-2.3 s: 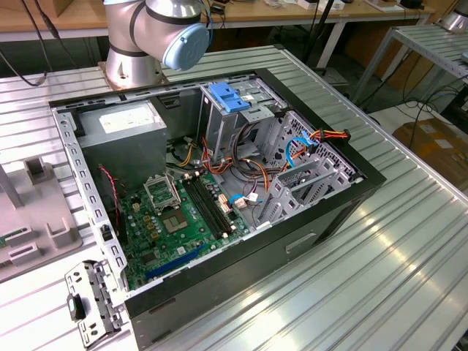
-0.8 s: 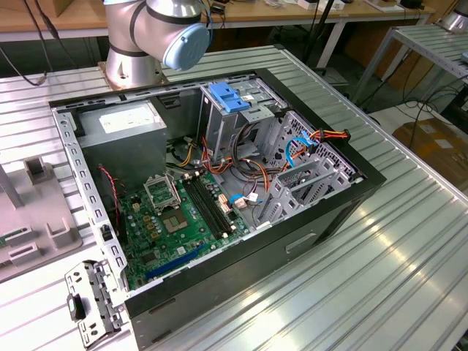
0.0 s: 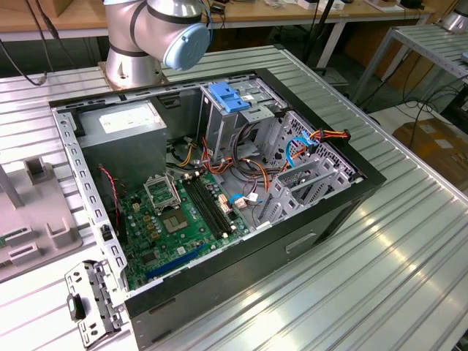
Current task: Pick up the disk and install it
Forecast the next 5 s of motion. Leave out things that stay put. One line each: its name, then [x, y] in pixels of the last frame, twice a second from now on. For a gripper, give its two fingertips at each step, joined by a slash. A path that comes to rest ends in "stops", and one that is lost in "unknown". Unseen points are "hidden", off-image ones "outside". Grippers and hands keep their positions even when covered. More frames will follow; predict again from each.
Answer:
hard disk in blue caddy: hidden hidden hidden hidden [1, 62] [1, 56] [1, 50] [1, 44] [2, 40] [3, 38] [5, 36]

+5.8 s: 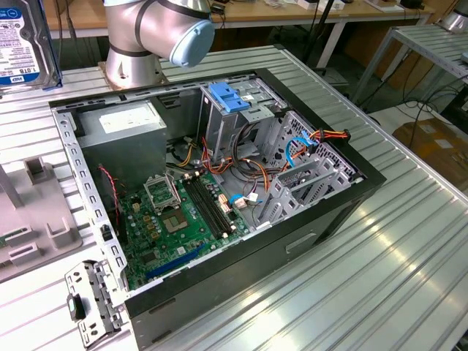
hard disk in blue caddy: [12, 34] [17, 34] [22, 34] [28, 34] [33, 34] [39, 33] [46, 33] [52, 32] [58, 31] [64, 31] [69, 31]
gripper: outside outside outside outside outside/[1, 19] [7, 7]/[12, 18] [15, 6]/[20, 18] [22, 6]/[28, 17] [30, 6]/[35, 17] [37, 5]/[43, 17] [43, 5]/[49, 16]

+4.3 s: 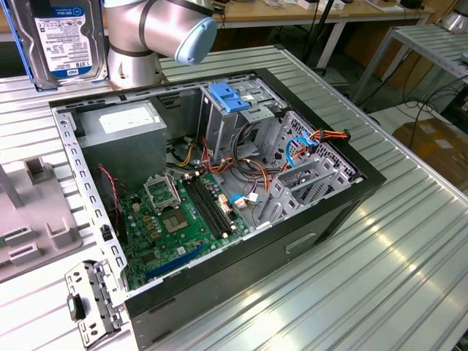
hard disk in blue caddy: [62, 31] [67, 31] [72, 30] [77, 30] [82, 30] [88, 29] [94, 29] [98, 30] [103, 32] [107, 34] [111, 37]
gripper: [34, 6]/[40, 17] [40, 5]/[46, 16] [47, 5]/[53, 16] [53, 5]/[59, 16] [59, 5]/[65, 15] [67, 4]/[73, 15] [74, 4]/[80, 15] [77, 6]/[84, 16] [84, 8]/[91, 19] [88, 9]/[95, 20] [92, 12]/[99, 23]

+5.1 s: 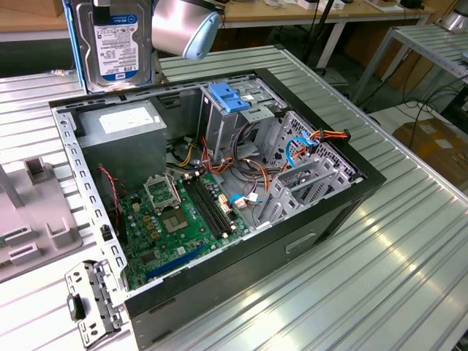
hard disk in blue caddy: [111, 37] [112, 39] [114, 41] [115, 43] [115, 44] [117, 46] [118, 48] [119, 50] [120, 51] [121, 53] [122, 54]
gripper: [92, 12]/[99, 23] [93, 14]/[100, 25] [94, 15]/[101, 27] [95, 17]/[103, 28] [96, 18]/[104, 30] [97, 20]/[105, 31] [98, 22]/[106, 33] [99, 23]/[107, 35] [101, 25]/[109, 36] [102, 27]/[110, 39] [103, 28]/[112, 40]

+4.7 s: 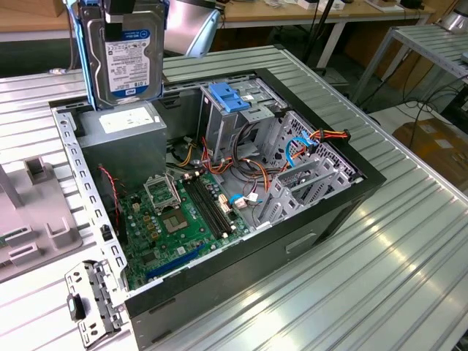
hard disk in blue caddy: [121, 53] [123, 55] [124, 57] [125, 58] [126, 60] [128, 62] [129, 64] [130, 65] [131, 66] [133, 68] [134, 70]
gripper: [103, 27]/[111, 39] [104, 29]/[112, 41] [105, 31]/[113, 43] [106, 32]/[115, 45] [108, 34]/[116, 47] [109, 36]/[118, 49] [110, 38]/[119, 50] [111, 39]/[120, 52] [112, 40]/[121, 53] [114, 41]/[122, 54] [115, 43]/[124, 56]

